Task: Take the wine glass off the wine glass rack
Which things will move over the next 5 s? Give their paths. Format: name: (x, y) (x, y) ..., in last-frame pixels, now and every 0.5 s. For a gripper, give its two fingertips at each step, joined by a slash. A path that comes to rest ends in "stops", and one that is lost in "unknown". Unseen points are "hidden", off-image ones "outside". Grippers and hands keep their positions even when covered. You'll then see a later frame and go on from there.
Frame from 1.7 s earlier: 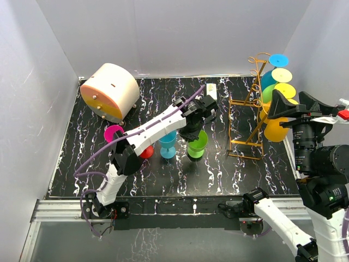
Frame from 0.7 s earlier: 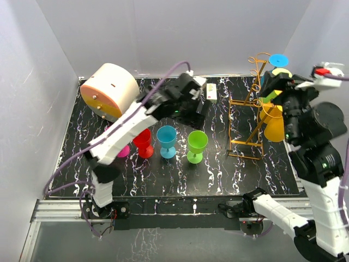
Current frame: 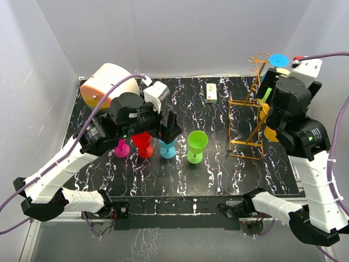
robot's left gripper: (164, 117)/(182, 129) (160, 121)/(176, 134) (162, 123)/(178, 134) (164, 123)/(181, 134) (165, 123)/(182, 134) stops
robot's right gripper: (271, 84)/(295, 92) (270, 83)/(290, 96) (278, 55)/(295, 67) (295, 55)/(307, 65) (286, 56)/(297, 64) (285, 57)/(294, 64) (283, 59)/(290, 65) (284, 59)/(288, 63) (286, 58)/(288, 60) (290, 55)/(290, 56) (289, 53)/(293, 58)

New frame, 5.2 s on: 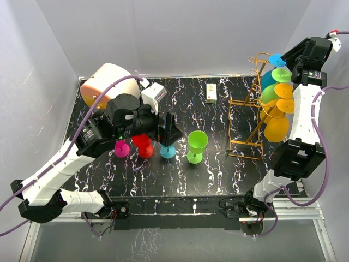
blue plastic wine glass: (272, 75) (272, 75) (272, 75) (276, 75) (279, 74) (280, 73) (282, 73) (284, 73) (285, 69) (286, 52) (270, 33)
robot's right gripper: (287, 55)/(293, 63) (284, 57)/(290, 64) (285, 59)/(287, 61) (287, 58)/(287, 58) (288, 59)/(288, 59) (291, 60)/(291, 60) (295, 60)/(295, 60) (296, 61)/(296, 61) (298, 56)/(298, 56) (298, 40)/(298, 40) (285, 18)/(285, 18)

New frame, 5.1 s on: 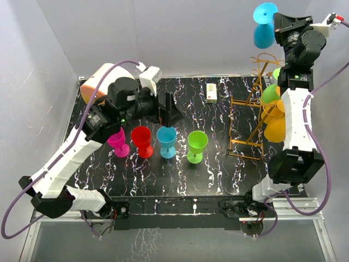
blue plastic wine glass: (264, 27) (243, 18) (206, 39) (189, 46) (182, 54) (167, 59) (145, 72) (134, 98) (132, 111) (132, 116) (132, 118)
robot's left gripper: (167, 108)/(185, 115) (174, 85)/(186, 88) (167, 62)/(167, 56) (174, 58)/(168, 55) (172, 59)/(166, 58) (158, 66)/(158, 66) (133, 67)/(133, 67) (142, 100)/(142, 100) (141, 108)/(141, 108) (140, 118)/(140, 118) (140, 116)/(140, 116)
robot's right gripper: (278, 14)/(278, 14) (263, 7)/(263, 7) (228, 26)/(228, 26) (215, 33)/(215, 33) (212, 38)/(212, 38) (217, 44)/(209, 55) (227, 51)/(233, 60) (230, 62)/(247, 64) (227, 69)/(248, 71) (241, 64)/(262, 68) (256, 72)/(275, 78)

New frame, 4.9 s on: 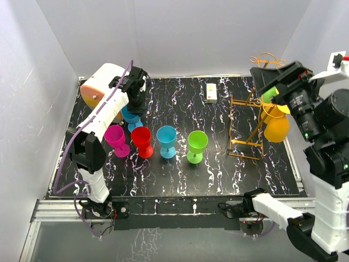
robot's left gripper: (140, 115)/(140, 115) (140, 121)/(141, 121) (135, 114)/(147, 115) (141, 103)/(158, 103) (157, 117)/(171, 123) (159, 119)/(173, 125) (161, 119)/(175, 126) stops
robot's right gripper: (255, 68)/(274, 75) (255, 81)/(277, 83) (255, 89)/(282, 92) (268, 81)/(293, 85) (268, 81)/(283, 80) (275, 79)/(285, 77) (270, 72)/(279, 70) (275, 73)/(284, 70) (274, 75)/(284, 72) (276, 74)/(280, 73) (280, 72)/(281, 71)

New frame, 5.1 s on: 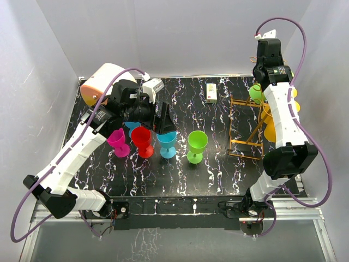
green plastic wine glass: (266, 87) (264, 84) (271, 81) (277, 82) (284, 81) (301, 76) (302, 60) (251, 53) (199, 76) (181, 90) (180, 89)
robot's left gripper: (162, 120)/(176, 128) (162, 120)/(176, 128) (162, 120)/(176, 128) (162, 121)/(176, 130) (162, 121)/(176, 130) (162, 121)/(177, 130) (165, 122)/(179, 128) (176, 103)/(188, 105) (157, 92)/(163, 91) (154, 98)/(164, 93) (160, 92)/(163, 91)
robot's right gripper: (281, 71)/(282, 71) (284, 69)/(284, 69) (289, 66)/(289, 66) (293, 67)/(293, 67) (299, 67)/(299, 67) (317, 62)/(317, 62) (320, 50)/(320, 50) (304, 40)/(304, 40) (214, 77)/(214, 77) (211, 76)/(211, 76) (210, 76)/(210, 76)

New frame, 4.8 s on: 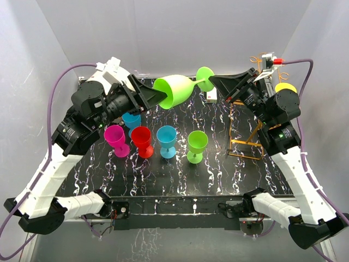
green plastic wine glass: (181, 89) (178, 88) (167, 104) (156, 117) (156, 122) stops
robot's left gripper: (157, 96)/(165, 93) (162, 91)/(162, 91) (151, 104)/(151, 104) (145, 116)/(145, 116) (147, 120)/(147, 120) (146, 117)/(151, 118) (141, 106)/(157, 107) (146, 105)/(161, 107) (153, 111)/(168, 116) stops
robot's right gripper: (211, 76)/(211, 76) (206, 79)/(213, 77) (221, 76)/(242, 75) (240, 81)/(266, 78) (248, 82)/(275, 80) (253, 85)/(281, 83) (264, 92)/(294, 92) (274, 91)/(287, 89) (277, 89)/(286, 87) (276, 92)/(285, 89) (277, 91)/(282, 89)

